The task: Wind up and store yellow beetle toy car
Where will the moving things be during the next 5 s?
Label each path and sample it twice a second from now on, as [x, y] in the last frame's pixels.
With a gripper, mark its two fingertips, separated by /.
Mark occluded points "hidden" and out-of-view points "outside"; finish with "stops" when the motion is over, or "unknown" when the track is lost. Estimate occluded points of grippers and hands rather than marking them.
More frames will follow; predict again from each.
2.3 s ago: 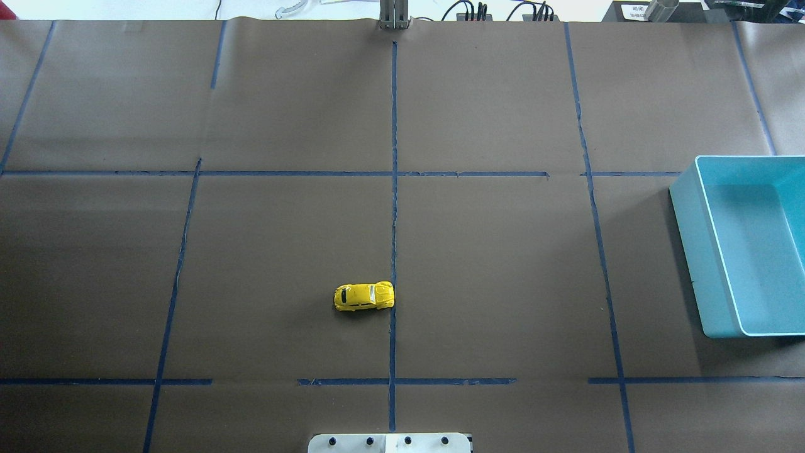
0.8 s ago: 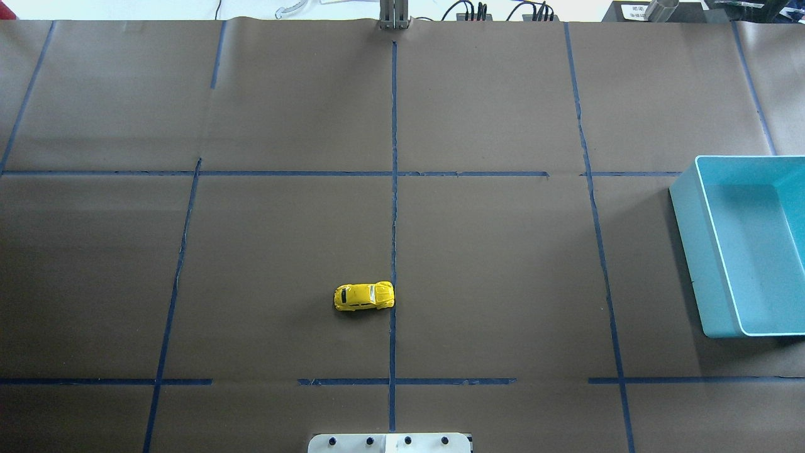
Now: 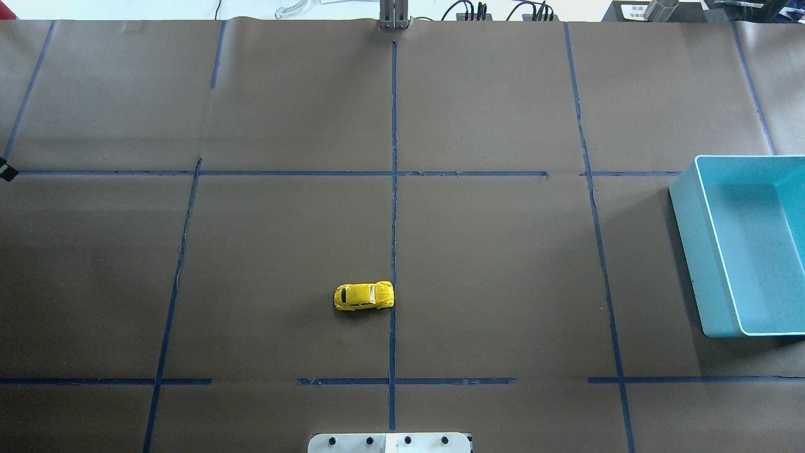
yellow beetle toy car: [364, 297] [364, 297] [364, 297] [364, 297] [364, 297] [364, 297] [364, 297] hidden hidden hidden [379, 257]
robot's left gripper: outside/[20, 176] [102, 156]/[125, 183] [191, 161]/[209, 195] [289, 192]/[301, 233] [379, 212]/[388, 260] [397, 240]/[406, 289] [399, 251]/[407, 300] [388, 254]/[389, 301] [383, 270]/[384, 317] [379, 272]/[379, 315] [381, 263]/[382, 289]

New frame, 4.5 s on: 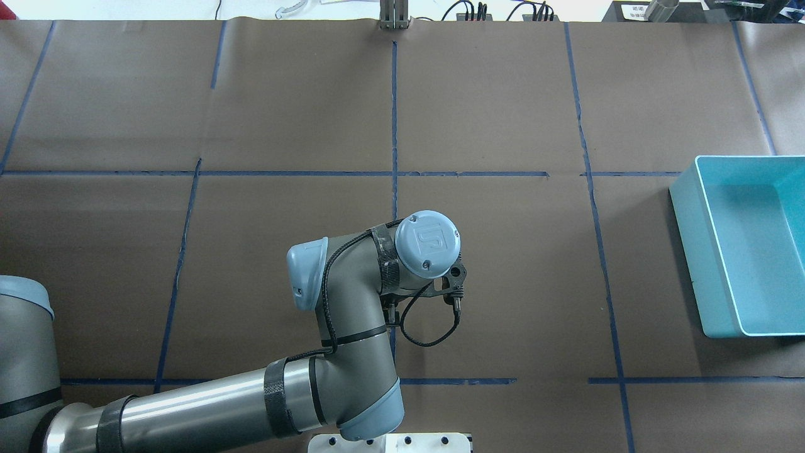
yellow beetle toy car: hidden [379, 257] [389, 247] [402, 247] [407, 247] [407, 246] [404, 246] [396, 248] [379, 252] [364, 253] [353, 254]
robot's left gripper: [379, 272]/[379, 315] [381, 263]/[382, 289] [400, 228]/[400, 254] [419, 234]/[420, 259] [422, 235]/[422, 259] [423, 232]/[422, 256] [421, 232]/[420, 257] [411, 236]/[410, 260] [395, 239]/[394, 264] [383, 241]/[380, 265] [367, 243]/[365, 267]

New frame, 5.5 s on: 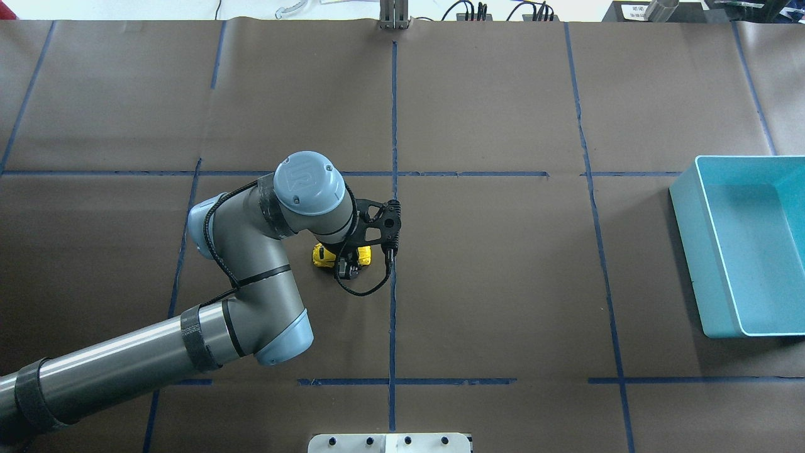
yellow beetle toy car: [342, 255] [424, 254] [492, 253] [609, 252] [649, 252] stops
robot's left gripper: [356, 244]/[353, 268] [354, 240]/[348, 274] [353, 234]/[346, 277] [353, 234]/[346, 277] [352, 233]/[345, 276] [328, 206]/[325, 249] [295, 153]/[299, 197] [279, 119]/[286, 165] [181, 96]/[197, 141] [11, 119]/[39, 159] outside
robot's right gripper: outside outside outside outside outside outside outside outside outside [770, 187]/[798, 160] [696, 216]/[710, 174]

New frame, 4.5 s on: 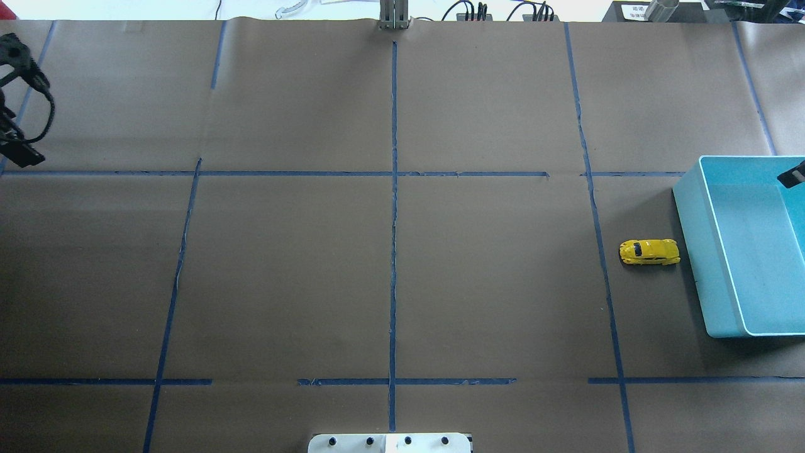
yellow beetle toy car: [649, 252] [649, 252] [649, 252] [649, 252] [649, 252] [649, 252] [645, 252] [672, 252] [741, 265] [788, 274] [780, 268]
robot's left gripper: [11, 119]/[39, 159] outside outside outside outside outside stops
robot's right gripper: [770, 187]/[798, 160] [696, 216]/[710, 174] [674, 243]/[672, 198] [656, 270]/[649, 226] [650, 277]/[644, 234] [647, 278]/[642, 239] [641, 270]/[639, 247] [668, 270]/[666, 247] [755, 287]/[750, 261] [787, 288]/[781, 264] [771, 278]/[766, 256]

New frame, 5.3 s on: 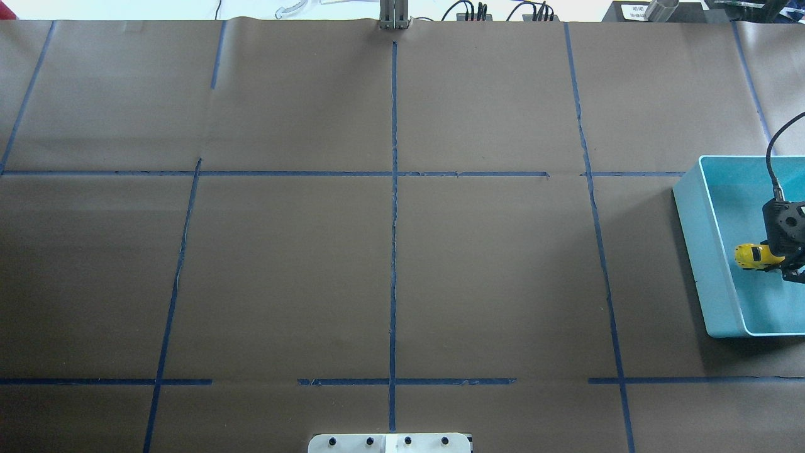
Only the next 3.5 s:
robot's right gripper: [758, 270]/[753, 249] [747, 268]/[742, 247] [746, 272]/[737, 238] [761, 266]/[752, 220] outside outside outside outside

